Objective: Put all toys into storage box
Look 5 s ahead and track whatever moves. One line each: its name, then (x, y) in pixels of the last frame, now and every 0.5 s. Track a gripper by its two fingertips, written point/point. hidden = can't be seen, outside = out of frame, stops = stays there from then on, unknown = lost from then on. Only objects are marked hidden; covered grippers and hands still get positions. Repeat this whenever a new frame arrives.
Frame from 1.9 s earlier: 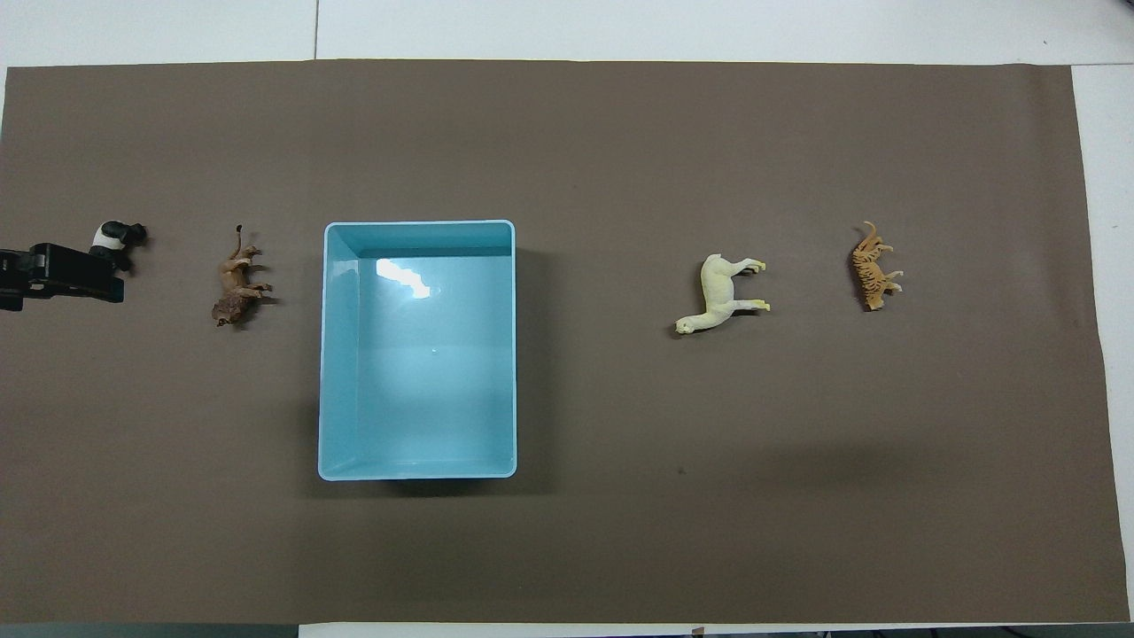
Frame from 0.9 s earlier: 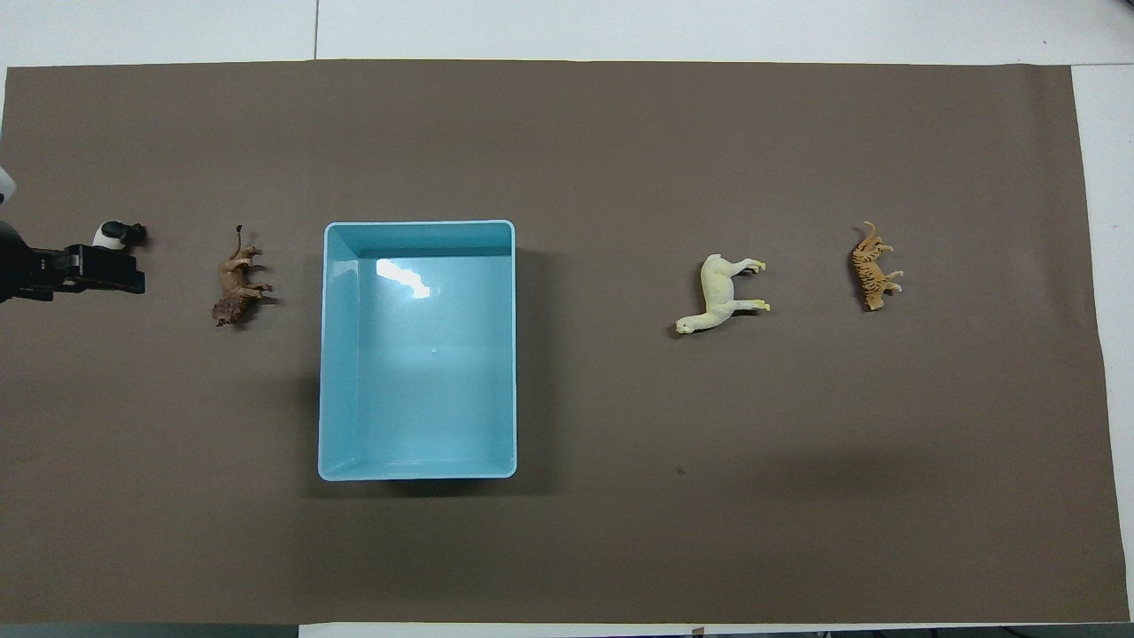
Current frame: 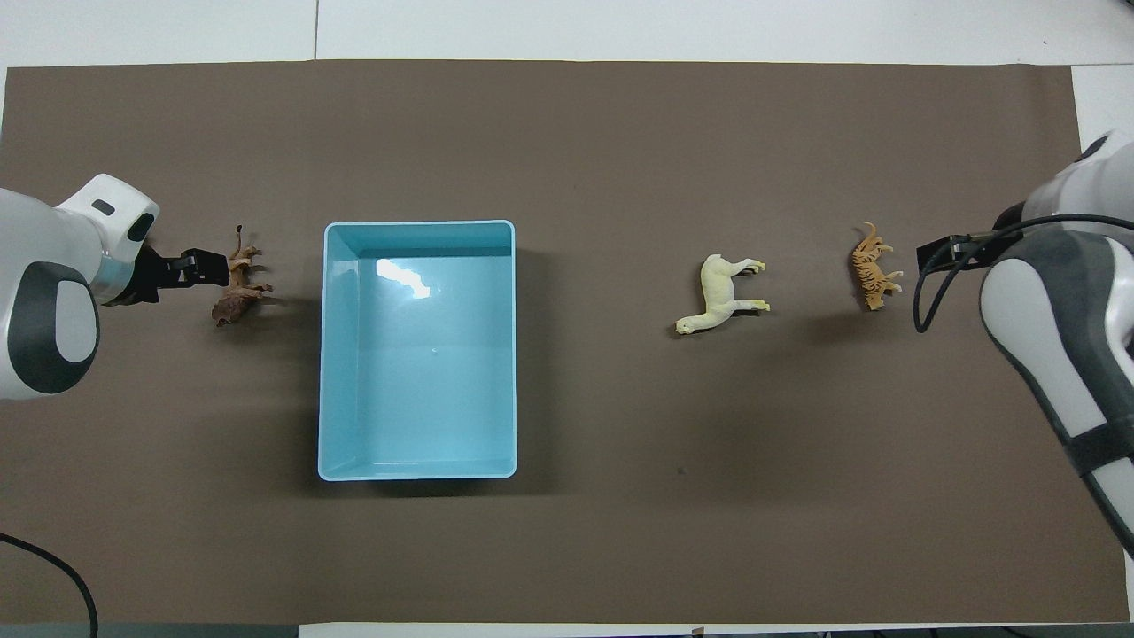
brown lion toy: (239, 287) (239, 287) (239, 287) (239, 287) (239, 287) (238, 287) (223, 290) (190, 282) (227, 281) (312, 301) (398, 346)
orange tiger toy: (872, 269) (872, 269) (872, 269) (872, 269) (885, 265) (895, 254) (707, 244) (442, 268) (389, 321) stops
robot's left gripper: (217, 275)/(152, 291) (231, 282)/(169, 304) (231, 268)/(176, 302) (235, 271)/(179, 304) (237, 271)/(180, 302) (245, 271)/(190, 300) (227, 280)/(208, 290) (194, 268)/(171, 278) (225, 262)/(200, 273) (315, 277)/(291, 290) (361, 275)/(296, 310)
robot's right gripper: (996, 265)/(921, 270) (936, 253)/(869, 260) (902, 266)/(841, 279) (894, 264)/(840, 276) (885, 269)/(864, 273) (920, 247)/(896, 251) (716, 226)/(688, 216) (459, 251)/(440, 231) (417, 311)/(382, 265) (685, 246)/(627, 183) (804, 269)/(740, 240)

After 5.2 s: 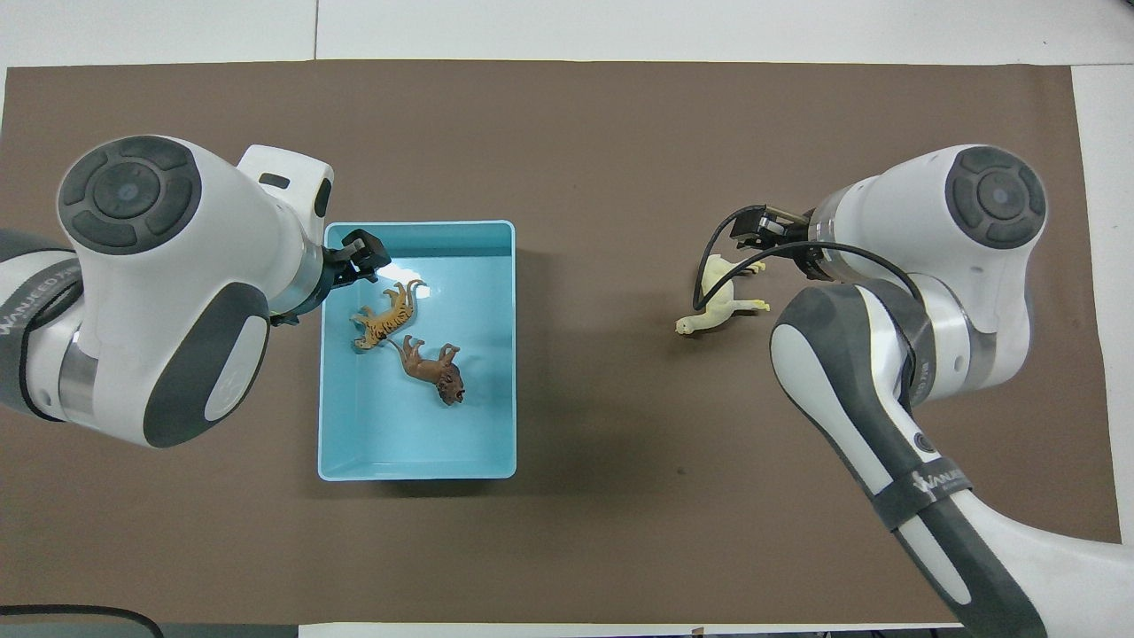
panda toy: hidden (112, 252) (112, 252) (112, 252) (112, 252) (112, 252) (112, 252) (105, 252) (77, 248) (47, 241) (195, 226)
cream llama toy: (721, 294) (721, 294) (721, 294) (721, 294) (721, 294) (726, 292) (729, 290) (619, 236) (461, 206) (378, 251) (379, 357)
robot's left gripper: (334, 267)/(261, 303) (79, 256)/outside (75, 243)/(3, 248) (106, 234)/(41, 244) (119, 239)/(54, 248) (117, 241)/(52, 250) (105, 246)/(40, 256) (112, 246)/(55, 254) (104, 250)/(70, 256) (52, 236)/(14, 245) (208, 221)/(171, 240)
robot's right gripper: (801, 274)/(739, 249) (780, 267)/(715, 263) (755, 273)/(693, 280) (752, 274)/(692, 281) (753, 280)/(693, 287) (737, 281)/(708, 284) (738, 279)/(711, 282) (654, 214)/(624, 199) (461, 202)/(447, 172) (399, 240)/(395, 173) (544, 218)/(518, 142)

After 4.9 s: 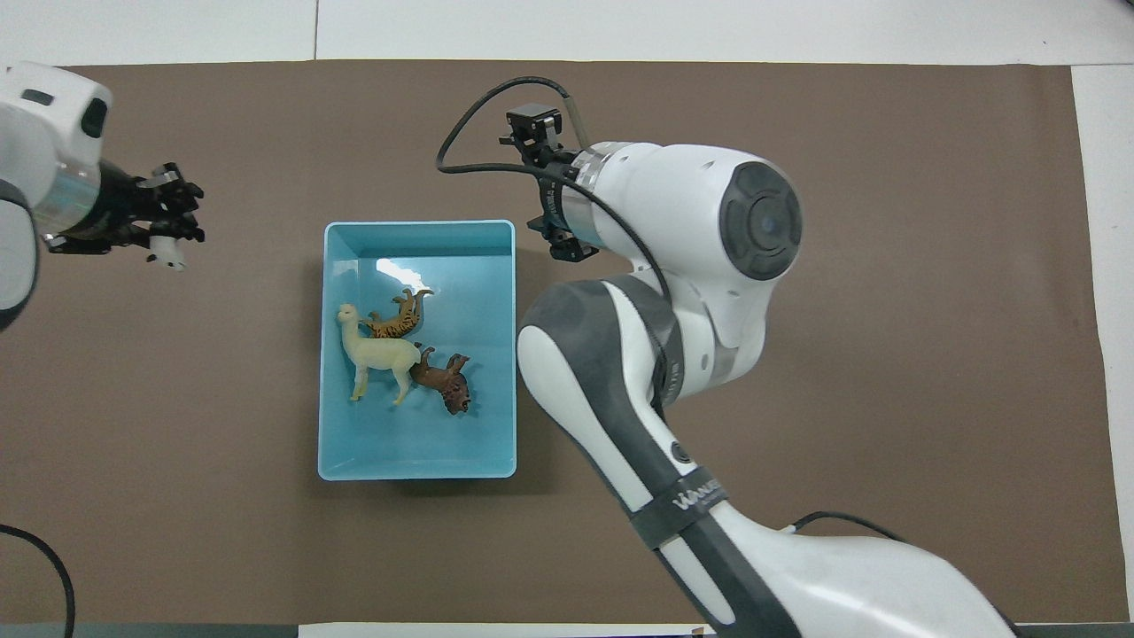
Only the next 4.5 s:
panda toy: (168, 218) (369, 279) (443, 302) stops
cream llama toy: (379, 356) (381, 363) (384, 377) stops
robot's left gripper: (176, 216)/(138, 235) (374, 275)/(338, 296) (395, 278)/(327, 319) (331, 266)/(253, 306) (58, 289)/outside outside (12, 286)/outside (45, 284)/outside (68, 282)/outside (71, 282)/outside
robot's right gripper: (525, 221)/(502, 145) (732, 212)/(667, 167) (915, 195)/(826, 191) (1062, 210)/(965, 211) (1131, 239)/(1029, 234) outside/(1102, 289) outside outside stops

